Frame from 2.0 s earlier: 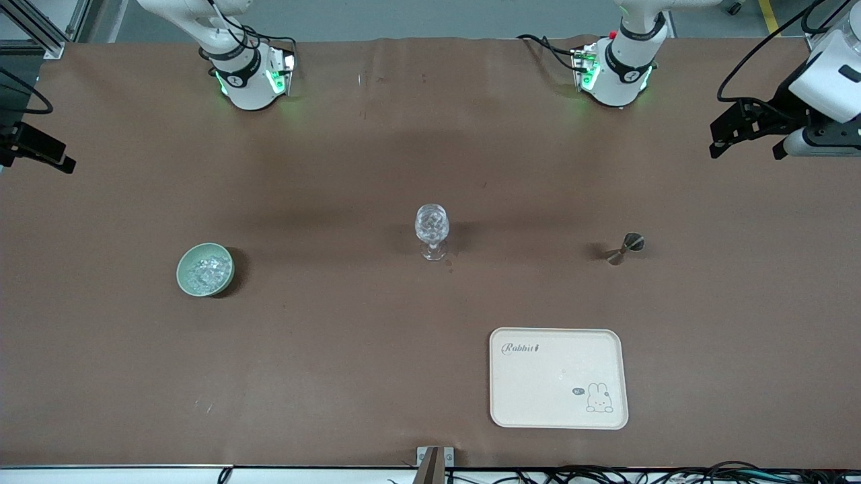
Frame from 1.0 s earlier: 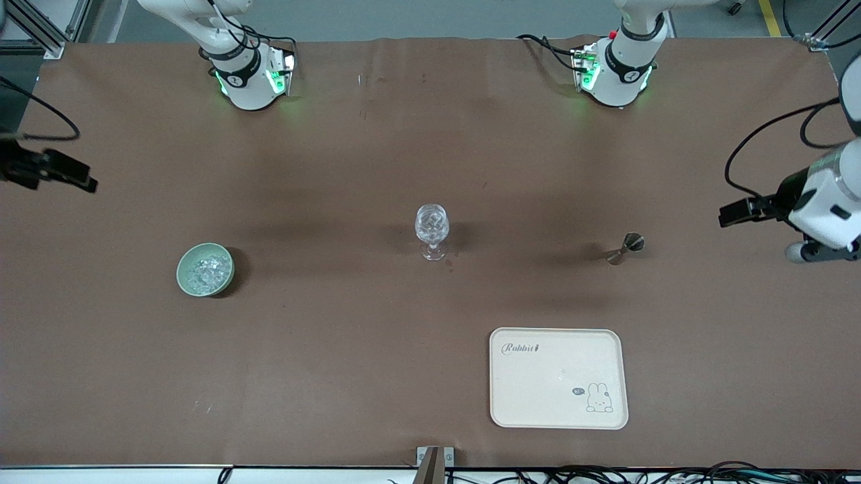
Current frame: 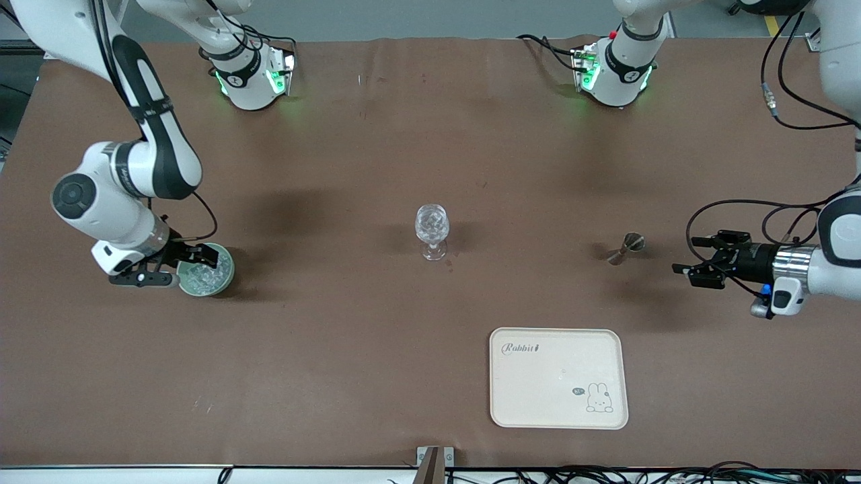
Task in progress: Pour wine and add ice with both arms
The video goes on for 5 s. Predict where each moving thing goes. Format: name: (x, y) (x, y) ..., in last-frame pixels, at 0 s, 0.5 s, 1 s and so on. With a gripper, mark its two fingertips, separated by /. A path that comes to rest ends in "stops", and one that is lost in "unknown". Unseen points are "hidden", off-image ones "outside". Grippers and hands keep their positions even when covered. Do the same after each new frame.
metal jigger: (626, 249) (626, 249) (626, 249) (626, 249) (626, 249) (622, 251) (600, 252) (544, 227) (499, 212) (455, 197) (447, 211)
robot's left gripper: (673, 267)/(691, 242) (650, 273)/(661, 246) (630, 269)/(638, 243) (621, 261)/(628, 238) (616, 255)/(621, 241) (615, 253)/(617, 246) (591, 259)/(594, 251) (531, 232)/(536, 224) (484, 207)/(489, 199) (465, 208)/(469, 199) (464, 221)/(467, 213)
robot's right gripper: (175, 264)/(212, 265) (189, 268)/(220, 267) (195, 267)/(216, 266) (196, 267)/(216, 267) (201, 268)/(212, 268) (199, 265)/(209, 265) (141, 254)/(153, 256) (79, 196)/(94, 197) (43, 167)/(60, 169) stops

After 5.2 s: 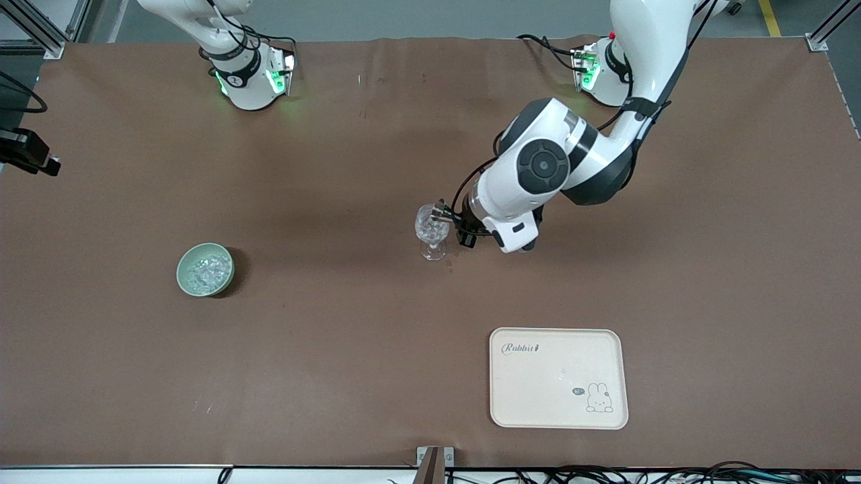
metal jigger: (444, 216) (445, 219) (450, 222) (456, 226) (459, 229) (461, 232) (468, 236) (477, 248) (508, 288) (556, 333) (574, 351)
robot's left gripper: (459, 226)/(462, 217) (459, 231)/(461, 222) (460, 232)/(462, 224) (458, 234)/(461, 226) (460, 237)/(464, 229) (460, 237)/(464, 230) (457, 232)/(462, 225) (475, 252)/(478, 244) (525, 306)/(525, 297) (563, 343)/(562, 333) (570, 355)/(567, 347)
robot's right gripper: (40, 169)/(57, 171) (40, 169)/(57, 171) (40, 169)/(57, 171) (41, 169)/(57, 171) (41, 169)/(57, 171) (41, 169)/(57, 171) (41, 169)/(57, 171) (42, 169)/(59, 171) (135, 158)/(152, 159) (288, 167)/(303, 170) (392, 198)/(404, 202)

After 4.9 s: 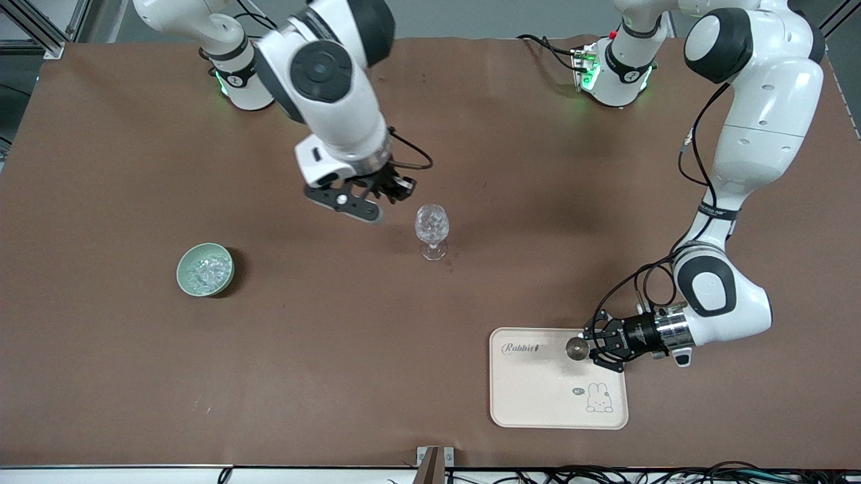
robot's left gripper: (571, 354)/(569, 345) (566, 361)/(563, 352) (567, 363)/(564, 353) (575, 371)/(568, 351) (588, 373)/(579, 340) (606, 361)/(606, 322) (612, 342)/(635, 311) (664, 300)/(712, 288) (678, 237)/(737, 237) (690, 173)/(747, 174) (696, 165)/(753, 165)
robot's right gripper: (382, 194)/(394, 199) (415, 205)/(427, 210) (422, 206)/(433, 211) (422, 206)/(433, 212) (419, 201)/(440, 212) (399, 205)/(437, 223) (237, 220)/(288, 235) (57, 198)/(113, 214) (1, 176)/(58, 191) (11, 176)/(65, 188) (17, 176)/(72, 187)

